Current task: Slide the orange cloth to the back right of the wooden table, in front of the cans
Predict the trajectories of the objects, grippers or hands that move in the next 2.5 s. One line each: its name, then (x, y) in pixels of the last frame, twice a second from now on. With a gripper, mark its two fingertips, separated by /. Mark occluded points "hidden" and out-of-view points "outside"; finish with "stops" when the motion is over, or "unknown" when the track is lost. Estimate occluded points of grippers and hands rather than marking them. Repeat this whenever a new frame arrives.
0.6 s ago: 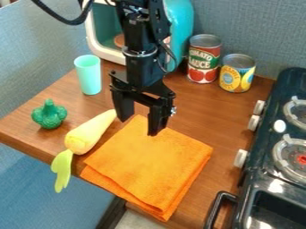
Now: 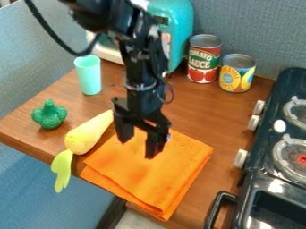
orange cloth: (147, 166) (148, 165) (176, 145) (201, 122) (201, 120) (197, 121)
black robot gripper: (124, 142)/(150, 158) (122, 154)/(149, 170) (149, 138)/(176, 151) (176, 120)/(205, 129) (177, 112)/(206, 121) (173, 107)/(202, 118)

